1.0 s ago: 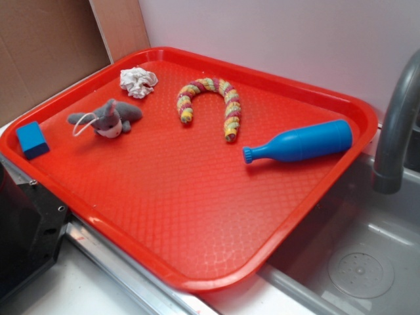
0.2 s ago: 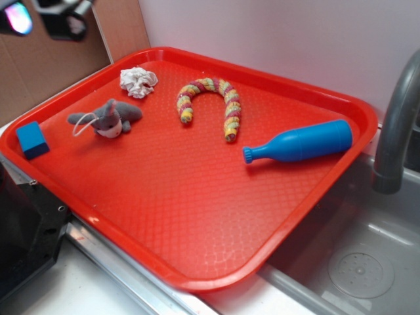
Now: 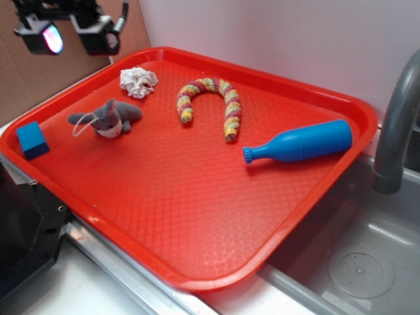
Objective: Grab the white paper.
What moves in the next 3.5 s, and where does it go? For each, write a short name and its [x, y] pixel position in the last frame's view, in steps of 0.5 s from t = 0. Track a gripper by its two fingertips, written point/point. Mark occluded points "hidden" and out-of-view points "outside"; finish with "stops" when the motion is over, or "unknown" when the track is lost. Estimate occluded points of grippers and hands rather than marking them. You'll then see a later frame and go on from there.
crumpled white paper: [138, 82] [138, 82] [138, 82] [136, 81] [117, 66] [90, 37] [75, 17] [64, 1]
robot's right gripper: [55, 52]/[101, 53] [96, 71]/[140, 67] [122, 85]/[163, 82] [123, 89]/[160, 88] [128, 85]/[144, 87] [85, 19]/[96, 21] outside outside

